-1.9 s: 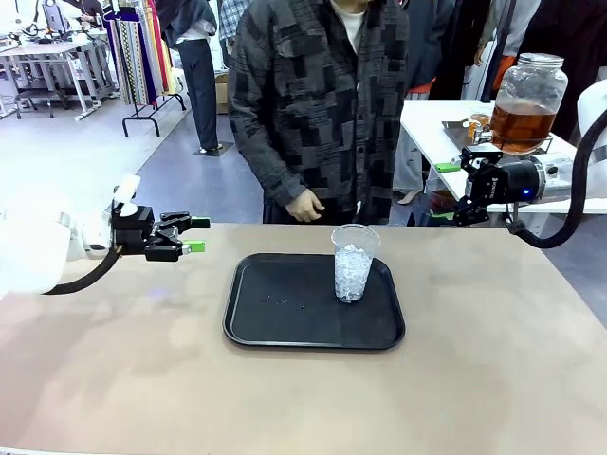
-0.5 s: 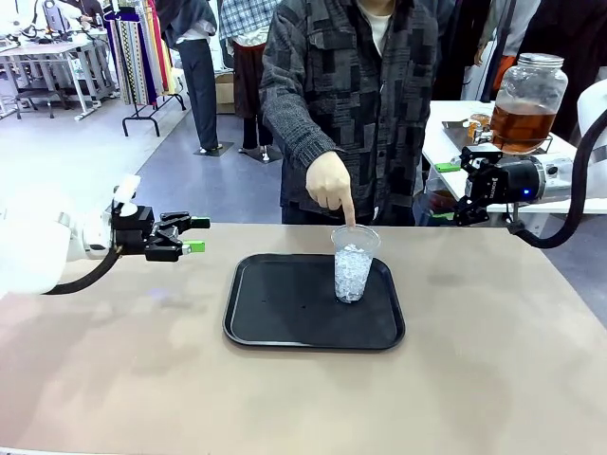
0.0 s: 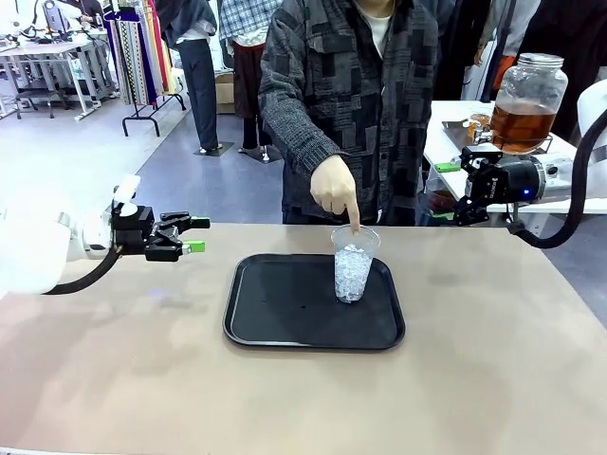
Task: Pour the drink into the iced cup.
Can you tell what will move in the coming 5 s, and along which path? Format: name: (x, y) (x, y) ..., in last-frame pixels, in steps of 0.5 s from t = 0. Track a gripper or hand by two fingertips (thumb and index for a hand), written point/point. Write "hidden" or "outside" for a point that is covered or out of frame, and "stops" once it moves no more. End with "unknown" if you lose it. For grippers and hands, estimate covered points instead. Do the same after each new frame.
hand on the left: (347, 206)/(357, 231) (342, 204)/(354, 229) (340, 203)/(351, 228) (344, 204)/(356, 228) (344, 204)/(356, 228) (344, 204)/(356, 228) (343, 204)/(356, 228) (343, 204)/(355, 228) (342, 204)/(354, 229) (340, 204)/(352, 229) (336, 196)/(346, 218)
robot's right gripper: (433, 212)/(437, 169) (433, 210)/(437, 169) (431, 201)/(438, 181) (428, 202)/(433, 190) (425, 200)/(431, 195) (415, 218)/(422, 240) (411, 228)/(419, 251) (410, 229)/(417, 252) (393, 238)/(399, 264) (378, 245)/(386, 270) (370, 247)/(378, 273)

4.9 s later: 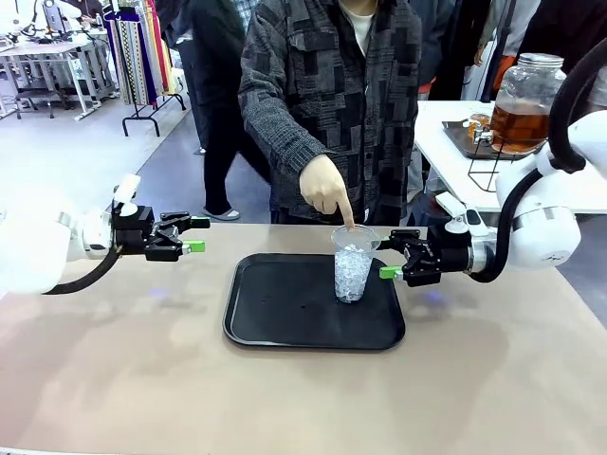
clear plastic cup with ice: (354, 263) (354, 263) (354, 263) (354, 263) (352, 262) (351, 262) (350, 261) (351, 254) (358, 222) (361, 203) (363, 189)
hand on the left: (340, 204)/(351, 229) (322, 166)/(326, 173) (302, 189)/(303, 196) (283, 212)/(280, 219) outside outside outside outside (274, 223)/(269, 230) (281, 222)/(277, 229) (297, 209)/(294, 217)
robot's right gripper: (371, 247)/(379, 273) (365, 246)/(373, 272) (355, 250)/(361, 275) (344, 254)/(351, 278) (339, 256)/(346, 276) (338, 257)/(343, 276) (336, 253)/(342, 271) (336, 253)/(341, 268) (345, 210)/(352, 222) (348, 173)/(356, 183) (348, 183)/(356, 193)

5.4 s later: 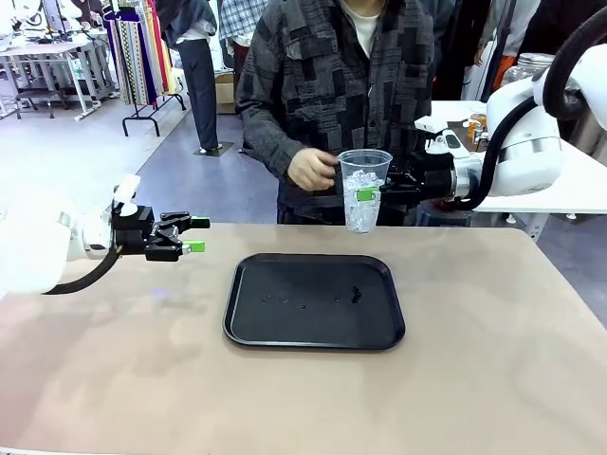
clear plastic cup with ice: (363, 189) (363, 189) (364, 189) (364, 188) (364, 187) (363, 184) (359, 182) (358, 180) (356, 178) (353, 179) (379, 173)
hand on the left: (338, 160)/(335, 173) (367, 149)/(349, 179) (374, 158)/(375, 176) (375, 158)/(375, 174) (375, 158)/(375, 173) (374, 154)/(375, 169) (371, 153)/(370, 168) (369, 149)/(368, 164) (367, 147)/(366, 163) (364, 148)/(363, 164) (390, 142)/(396, 158)
robot's right gripper: (349, 183)/(356, 193) (349, 183)/(356, 193) (349, 183)/(356, 193) (349, 182)/(356, 192) (349, 182)/(356, 192) (353, 181)/(363, 194) (380, 191)/(390, 206) (407, 218)/(421, 240) (419, 225)/(432, 248) stops

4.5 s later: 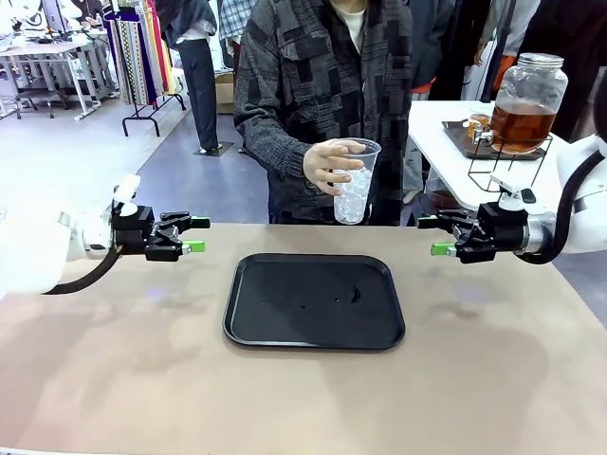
clear plastic cup with ice: (353, 179) (379, 173) (421, 158) (451, 149) (448, 157) (457, 155) (464, 157) stops
hand on the left: (364, 148)/(363, 164) (390, 142)/(396, 158) (427, 128)/(447, 125) (473, 122)/(488, 121) (481, 128)/(493, 134) (489, 118)/(495, 114) (487, 118)/(494, 114) (490, 121)/(498, 116) (492, 122)/(500, 118) (492, 122)/(499, 118) (491, 112)/(498, 107)
hand on the right: outside outside (409, 197)/(404, 203) outside outside (460, 153)/(465, 145) stops

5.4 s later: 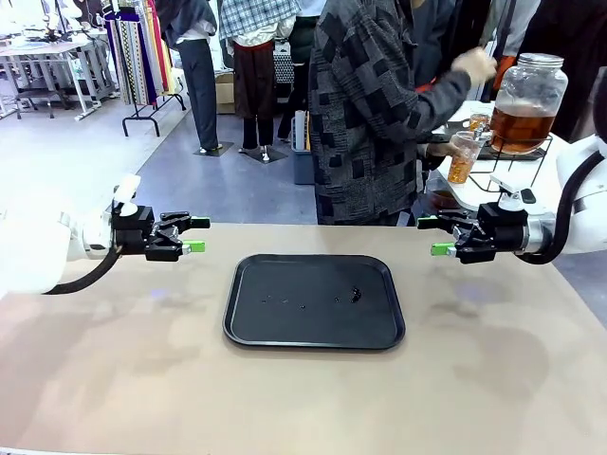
clear plastic cup with ice: (463, 155) (463, 155) (463, 155) (463, 155) (457, 151) (449, 145) (442, 140) (470, 121) (488, 126) (492, 130) (493, 131)
hand on the left: (491, 72)/(496, 64) (463, 16)/(470, 15) (484, 74)/(491, 69) (486, 114)/(492, 110) (484, 121)/(489, 120) (483, 124)/(487, 126) (482, 127)/(486, 132) (440, 171)/(437, 178) (417, 193)/(411, 198) (413, 196)/(407, 201) (413, 198)/(407, 202)
hand on the right: (460, 151)/(469, 146) (460, 151)/(469, 146) (460, 151)/(469, 146) (458, 152)/(469, 146) outside outside outside (469, 116)/(477, 113) (481, 124)/(492, 118) (469, 123)/(480, 116) (453, 115)/(463, 108)

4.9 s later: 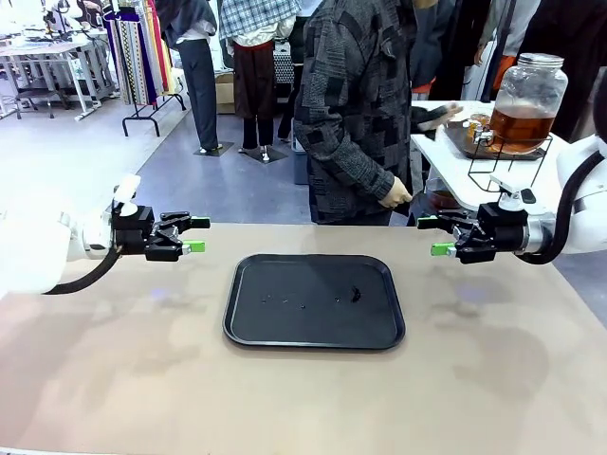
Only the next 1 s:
hand on the left: (412, 198)/(406, 202) (411, 199)/(404, 202) (398, 197)/(393, 201)

